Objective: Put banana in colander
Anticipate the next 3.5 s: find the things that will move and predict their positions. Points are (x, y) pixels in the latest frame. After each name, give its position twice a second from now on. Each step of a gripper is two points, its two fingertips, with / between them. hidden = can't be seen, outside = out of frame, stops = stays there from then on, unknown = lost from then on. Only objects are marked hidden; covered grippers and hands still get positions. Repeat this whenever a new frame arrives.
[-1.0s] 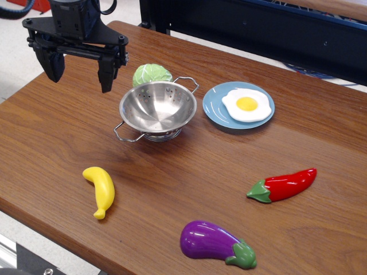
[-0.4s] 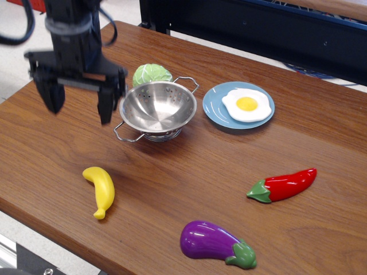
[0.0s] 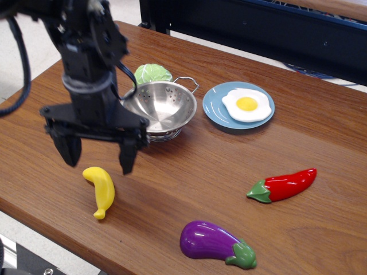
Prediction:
yellow toy banana: (102, 190) (103, 190) (109, 189) (111, 184) (119, 153) (145, 100) (151, 104) (149, 112)
black robot gripper: (73, 167)/(127, 174) (86, 190)/(139, 197) (96, 201)/(141, 207) (99, 196)/(132, 200) (108, 166)/(135, 168) (134, 112)/(161, 110) (136, 103)/(168, 101) (130, 108)/(179, 105)

